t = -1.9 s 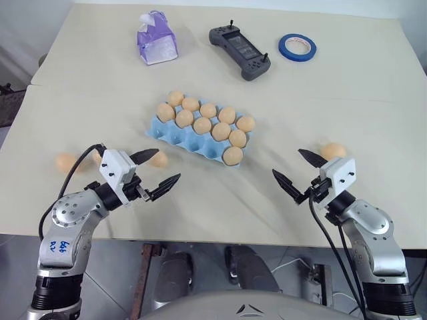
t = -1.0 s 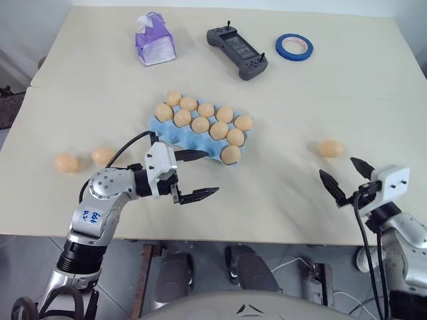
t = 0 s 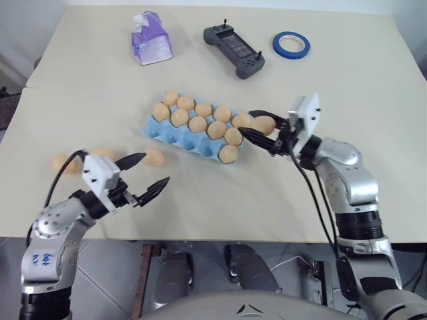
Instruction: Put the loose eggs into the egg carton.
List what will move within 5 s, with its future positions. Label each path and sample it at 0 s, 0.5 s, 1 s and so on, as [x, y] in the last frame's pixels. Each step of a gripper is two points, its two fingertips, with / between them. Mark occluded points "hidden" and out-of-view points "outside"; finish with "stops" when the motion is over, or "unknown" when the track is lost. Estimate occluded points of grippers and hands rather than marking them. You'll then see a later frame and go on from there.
brown egg: [263, 125] [223, 143] [214, 146] [217, 146] [220, 146] stops
brown egg: [153, 157] [157, 156] [157, 156] [160, 154] [168, 149] [170, 146] [166, 149] [174, 149] [193, 140] [201, 137] [203, 136]
brown egg: [102, 158] [105, 155] [105, 155] [110, 152] [111, 143] [103, 142] [101, 150] [116, 151] [134, 152] hidden [145, 152]
brown egg: [65, 165] [66, 161] [66, 161] [72, 158] [75, 155] [77, 155] [76, 155] [80, 152] stops
left gripper: [147, 154]/[170, 177] [134, 155]/[160, 177] [116, 169]/[144, 189] [117, 164]/[146, 181] [137, 148]/[163, 163] [154, 139]/[177, 152] [162, 141]/[177, 148] [173, 138]/[187, 153] [186, 129]/[202, 151] [151, 139]/[175, 161] [86, 175]/[120, 190]
right gripper: [248, 112]/[238, 128] [210, 122]/[195, 148] [240, 139]/[229, 170] [253, 150]/[246, 184] [248, 151]/[241, 185] [248, 150]/[238, 182] [248, 155]/[238, 187] [253, 156]/[241, 185] [255, 150]/[241, 179] [254, 149]/[241, 179] [251, 148]/[242, 181]

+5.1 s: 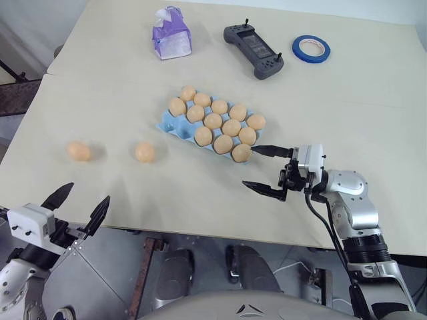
brown egg: [145, 152] [135, 153] [136, 151] [166, 118] [183, 122] [182, 130] stops
brown egg: [79, 151] [77, 153] [78, 153] [78, 152] [76, 153] [75, 152] [80, 151] [75, 154] [75, 155] [102, 141] [134, 132]
left gripper: [73, 183]/[109, 196] [107, 145]/[135, 155] [131, 141]/[152, 149] [161, 109]/[180, 120] [178, 105]/[195, 123] [127, 125]/[153, 145] [39, 181]/[79, 182] [38, 154]/[75, 153] [71, 143]/[99, 143] [105, 129]/[119, 134] [129, 119]/[146, 132]

